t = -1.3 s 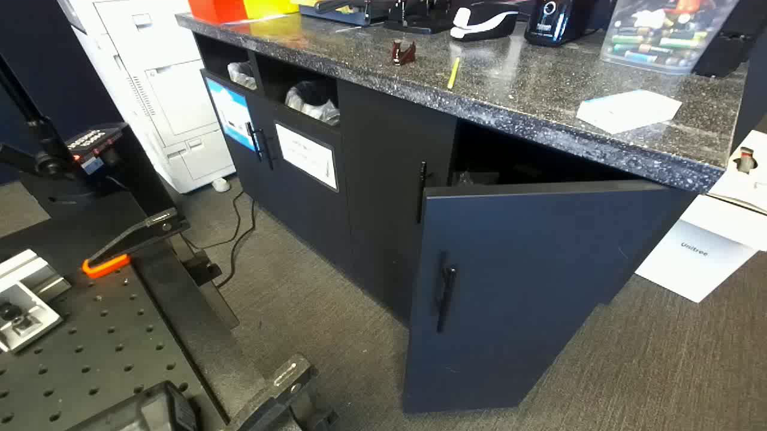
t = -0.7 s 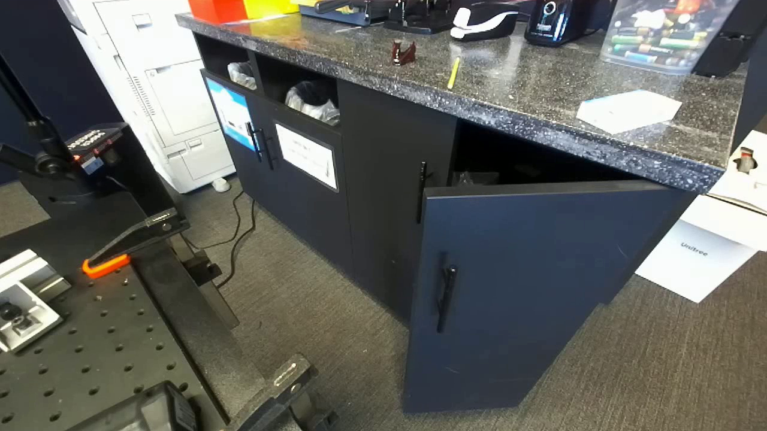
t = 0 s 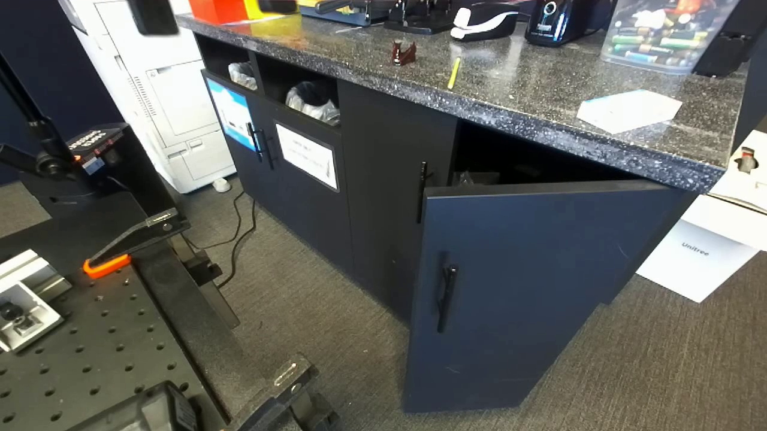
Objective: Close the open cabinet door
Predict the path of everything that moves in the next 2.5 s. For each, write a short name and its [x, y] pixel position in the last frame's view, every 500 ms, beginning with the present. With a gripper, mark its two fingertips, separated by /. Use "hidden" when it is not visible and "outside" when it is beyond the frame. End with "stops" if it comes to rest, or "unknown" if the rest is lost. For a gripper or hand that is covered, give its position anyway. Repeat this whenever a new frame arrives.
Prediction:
dark cabinet door with black handle: [524, 283] [524, 283] [524, 280] [525, 273] [529, 264] [534, 256]
black Robotiq gripper: [158, 32]/[279, 11] [292, 149]/[391, 147] [383, 210]/[461, 220] [409, 189]/[470, 199] [428, 169]/[480, 181] [427, 189]/[475, 207]

